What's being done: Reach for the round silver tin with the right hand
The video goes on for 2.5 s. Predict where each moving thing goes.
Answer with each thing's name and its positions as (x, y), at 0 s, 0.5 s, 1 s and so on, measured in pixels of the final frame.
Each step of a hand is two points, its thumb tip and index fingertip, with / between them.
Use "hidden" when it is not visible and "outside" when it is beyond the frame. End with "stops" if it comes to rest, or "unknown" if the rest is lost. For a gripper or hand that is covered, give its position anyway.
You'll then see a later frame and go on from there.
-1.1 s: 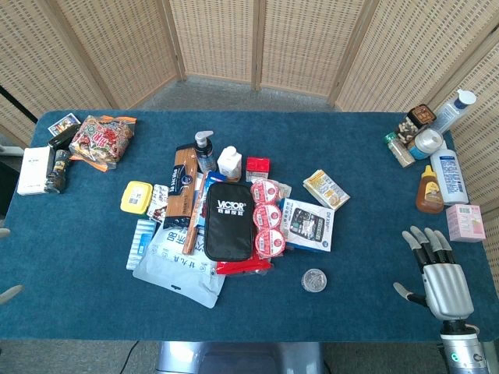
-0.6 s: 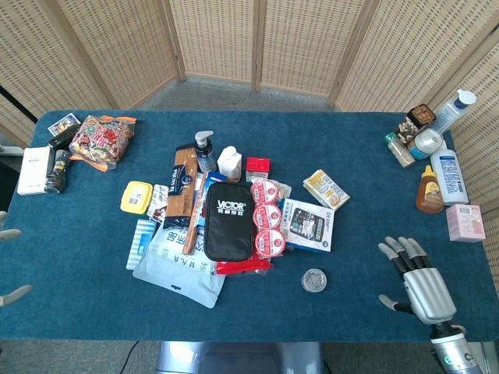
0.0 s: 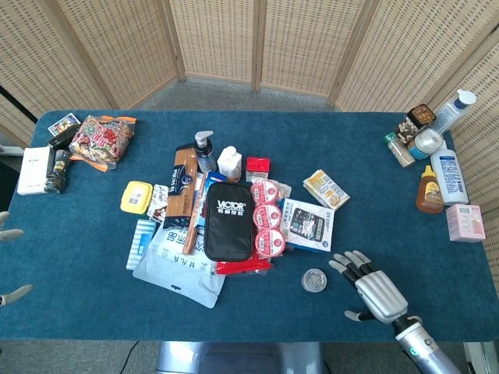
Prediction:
round silver tin: (313, 280) (313, 280) (313, 280) (315, 285) (320, 288) (329, 280)
right robot hand: (345, 312)/(330, 262) (327, 311)/(309, 263) (321, 307)/(304, 262) (320, 304)/(309, 269) (323, 301)/(318, 274) (331, 294)/(327, 266)

